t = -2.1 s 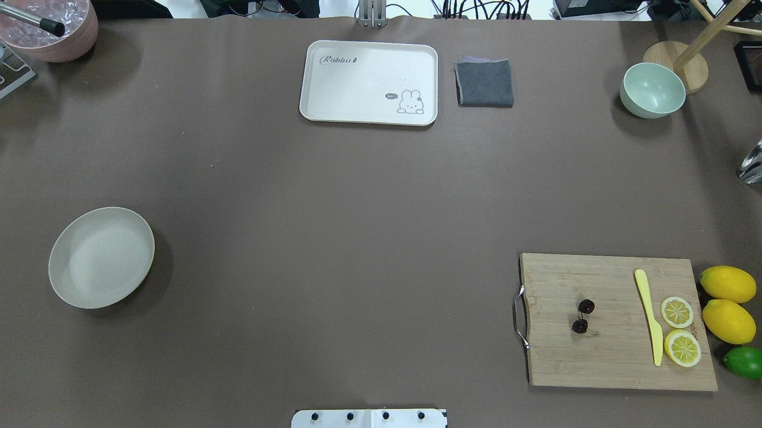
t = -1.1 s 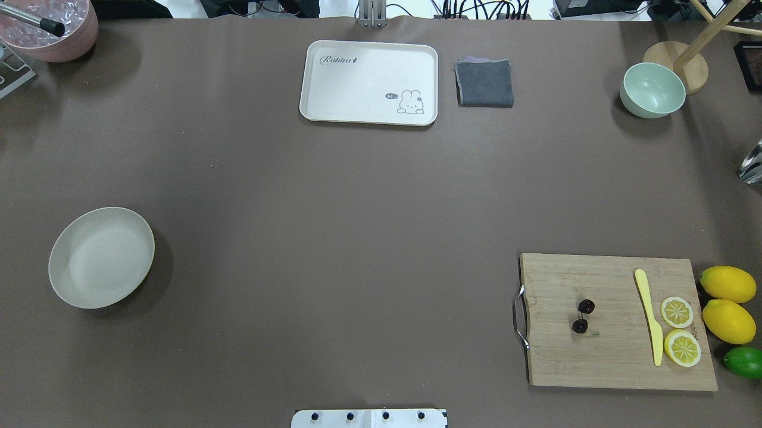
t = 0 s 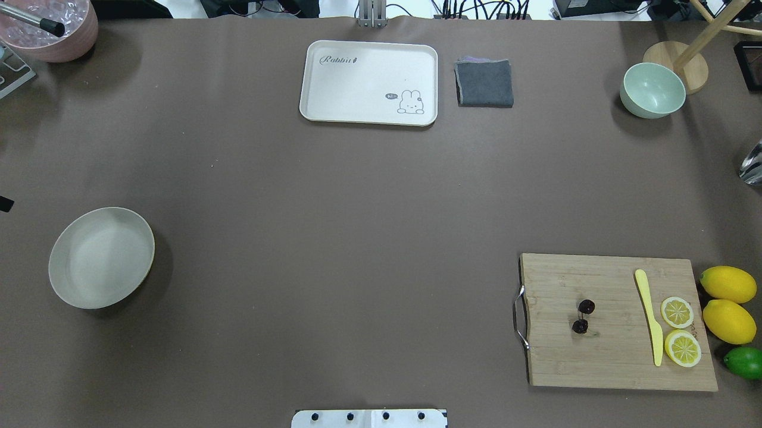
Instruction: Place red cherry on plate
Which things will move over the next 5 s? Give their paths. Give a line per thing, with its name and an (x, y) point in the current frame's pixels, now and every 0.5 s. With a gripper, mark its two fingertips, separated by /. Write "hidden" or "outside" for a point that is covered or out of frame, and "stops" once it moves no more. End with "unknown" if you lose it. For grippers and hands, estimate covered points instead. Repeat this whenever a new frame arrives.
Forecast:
round cream plate: (101, 258) (101, 258) (101, 258) (105, 259) (110, 260) (114, 261) (124, 252) (171, 198) (269, 163) (317, 179) (345, 213)
robot's left gripper: outside/(8, 207) (37, 219)/(64, 226) (45, 227)/(71, 235) (59, 232)/(80, 240) (74, 237)/(85, 242) (79, 241)/(80, 242) (86, 237)/(86, 238) (126, 181)/(128, 181) (210, 137)/(212, 137) (300, 178)/(302, 178) (330, 223)/(332, 223)

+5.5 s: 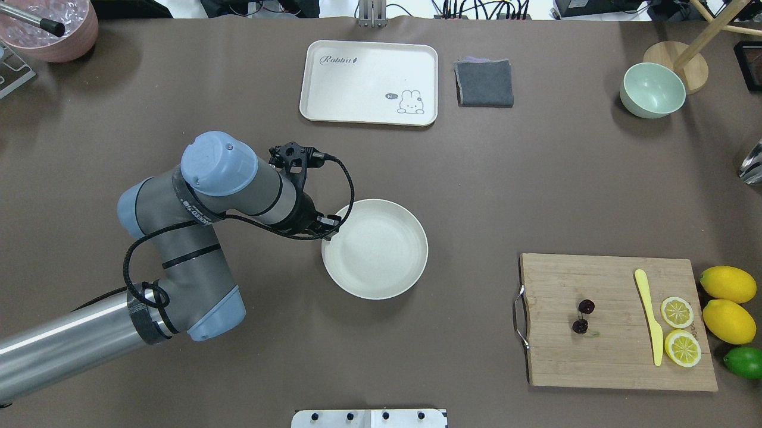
robot's left gripper: (328, 234)/(329, 235) (328, 235)/(329, 235) (320, 234)/(337, 236) (286, 207)/(324, 209) (151, 149)/(184, 151) (21, 133)/(45, 134) outside outside outside outside outside

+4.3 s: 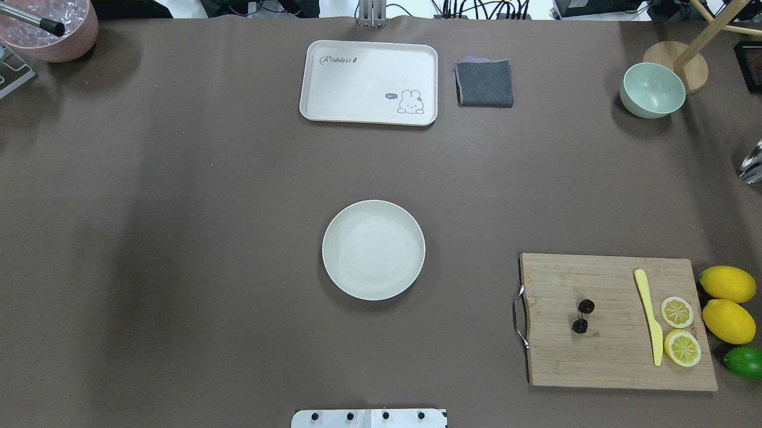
robot's right gripper: outside outside outside outside outside (753, 231)/outside (663, 259)/(725, 266) (618, 281)/(678, 289) (599, 288)/(655, 294) (578, 293)/(628, 299) (566, 301)/(612, 308)

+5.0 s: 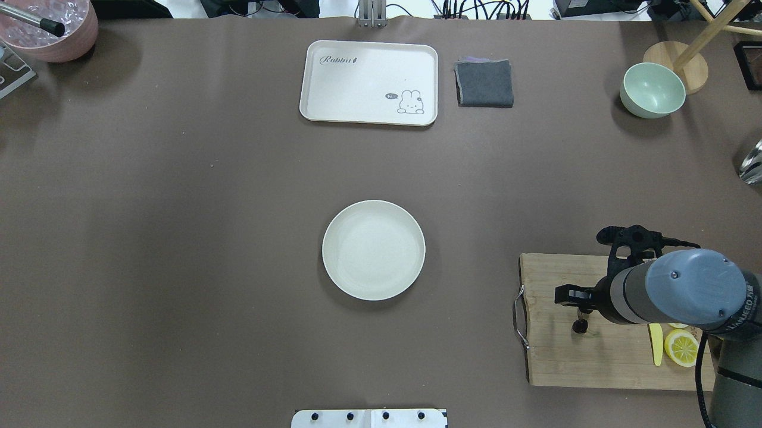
pair of dark red cherries: (583, 316) (583, 316) (583, 316) (583, 316) (592, 306) (634, 273) (628, 226) (550, 207) (452, 214) (389, 234) hidden
robot's right gripper: (566, 300)/(613, 307) (561, 314)/(605, 321) (569, 322)/(597, 327) (578, 323)/(588, 325) (581, 313)/(591, 315) (625, 273)/(636, 276) (629, 224)/(641, 228) (546, 209)/(559, 211) (445, 215)/(457, 216) (387, 233)/(397, 235) (367, 244)/(376, 245)

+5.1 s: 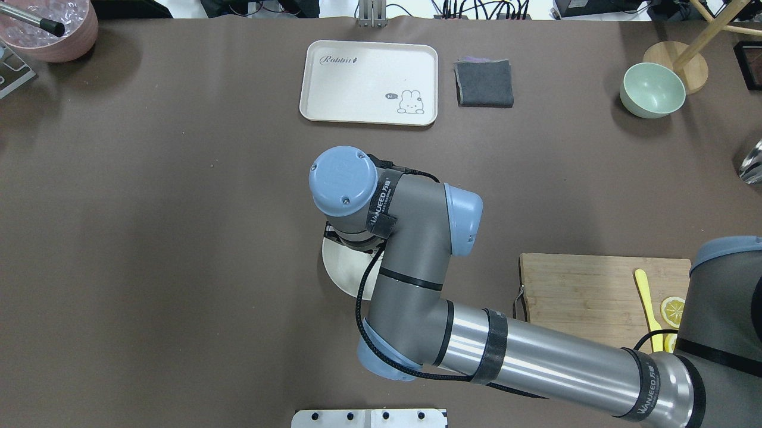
robot's right gripper: (367, 247)/(377, 249) (354, 256)/(387, 260) (355, 232)/(404, 236) (496, 197)/(555, 201) (632, 186)/(694, 181) outside outside outside outside outside outside

